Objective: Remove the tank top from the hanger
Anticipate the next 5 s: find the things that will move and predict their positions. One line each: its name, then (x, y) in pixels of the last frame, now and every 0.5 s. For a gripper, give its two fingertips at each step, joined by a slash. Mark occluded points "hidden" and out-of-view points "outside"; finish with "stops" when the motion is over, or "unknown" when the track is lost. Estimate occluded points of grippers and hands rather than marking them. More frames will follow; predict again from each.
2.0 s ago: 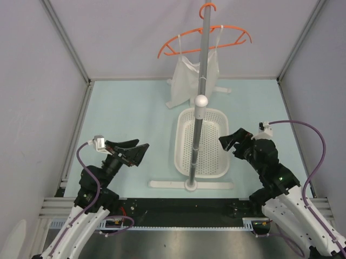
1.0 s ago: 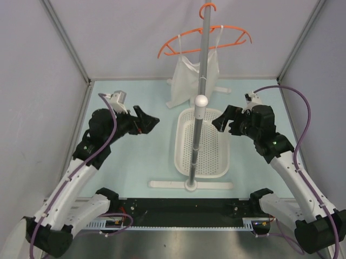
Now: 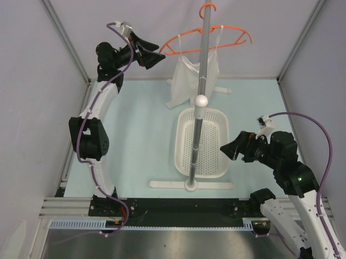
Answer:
orange plastic hanger: (205, 37) (204, 35) (203, 34) (201, 30) (192, 30) (184, 30) (172, 29) (170, 57) (168, 86) (168, 96) (168, 100)
white tank top: (193, 78) (193, 77) (193, 76) (191, 76) (186, 77) (182, 78) (176, 79) (171, 95) (165, 112) (165, 122) (165, 124)
robot's left gripper: (159, 47)/(165, 55) (171, 47)/(174, 52) (173, 49)/(174, 51) (168, 39)/(169, 41) (153, 38)/(154, 39) (148, 33)/(149, 34) (139, 32)/(141, 33) (126, 51)/(127, 51) (136, 92)/(138, 93) (138, 102)/(140, 102) (138, 107)/(139, 108)
robot's right gripper: (221, 147)/(236, 148) (221, 146)/(235, 147) (223, 146)/(238, 147) (224, 148)/(239, 149) (224, 148)/(239, 149) (222, 147)/(237, 148) (221, 145)/(236, 146) (215, 138)/(229, 139) (200, 110)/(213, 110) (187, 100)/(196, 99) (183, 99)/(188, 99)

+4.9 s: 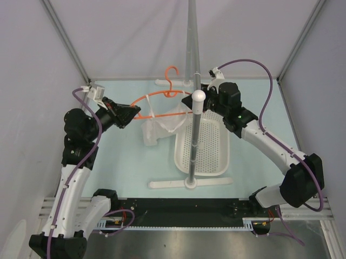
orange plastic hanger: (168, 100) (168, 101) (165, 98) (161, 92) (171, 96) (179, 107) (182, 114) (183, 117) (187, 109) stops
white tank top: (165, 124) (165, 124) (167, 120) (167, 122) (159, 133) (159, 136) (161, 137) (161, 137) (162, 134) stops
robot's left gripper: (138, 106)/(140, 107) (137, 108)/(139, 109) (135, 107)/(136, 108) (129, 102)/(131, 102) (139, 101)/(140, 102) (147, 107)/(148, 109) (150, 112)/(150, 113) (146, 104)/(148, 108) (124, 101)/(137, 107) (148, 105)/(161, 111) (160, 100)/(169, 104)
robot's right gripper: (183, 100)/(188, 99) (185, 99)/(185, 99) (209, 101)/(209, 101) (209, 111)/(209, 111) (200, 119)/(211, 122) (212, 122)/(225, 120) (211, 138)/(215, 135) (212, 140)/(212, 139) (215, 135)/(215, 134) (215, 138)/(215, 137) (215, 139)/(216, 138)

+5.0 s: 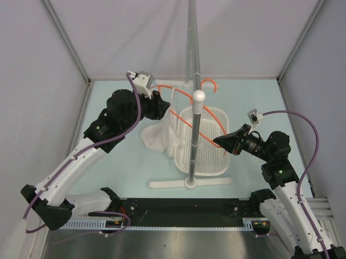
orange plastic hanger: (189, 111) (189, 112) (189, 115) (186, 95) (182, 75) (167, 45) (168, 27) (172, 23) (175, 30) (183, 35) (194, 39)
white tank top: (162, 134) (162, 134) (161, 131) (158, 132) (156, 134) (156, 134) (156, 134) (157, 135) (155, 137) (152, 138) (151, 137)
robot's left gripper: (160, 100)/(169, 103) (167, 97)/(174, 100) (162, 86)/(162, 86) (130, 93)/(130, 93) (141, 124)/(141, 124) (145, 128)/(145, 128) (145, 127)/(145, 127) (145, 127)/(145, 127) (141, 110)/(141, 110) (136, 91)/(136, 91) (141, 72)/(141, 72)
robot's right gripper: (215, 139)/(216, 138) (215, 140)/(216, 140) (217, 144)/(218, 144) (218, 138)/(219, 137) (208, 99)/(209, 98) (195, 70)/(196, 70) (197, 58)/(198, 57) (201, 54)/(202, 54) (201, 60)/(202, 60) (200, 68)/(209, 67) (217, 94)/(231, 96)

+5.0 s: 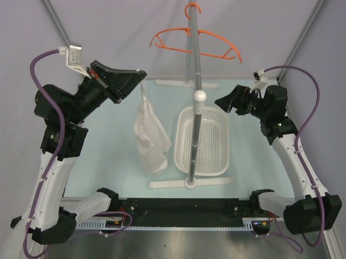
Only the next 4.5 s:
white tank top: (151, 137) (170, 128) (173, 129) (174, 132) (207, 114) (209, 127) (201, 141) (199, 146) stops
robot's left gripper: (145, 71)/(145, 71) (176, 73)/(176, 73) (185, 83)/(185, 83) (176, 91)/(178, 92) (150, 106)/(162, 110) (146, 122)/(159, 127) (153, 145)/(164, 148) (154, 146)/(164, 149) (156, 154)/(163, 157) (153, 151)/(155, 156)
robot's right gripper: (216, 101)/(229, 102) (188, 135)/(194, 127) (161, 139)/(168, 130) (170, 122)/(170, 122) (206, 92)/(206, 92) (199, 112)/(199, 112) (199, 136)/(212, 137) (207, 141)/(223, 142) (231, 148)/(243, 155) (229, 155)/(241, 164)

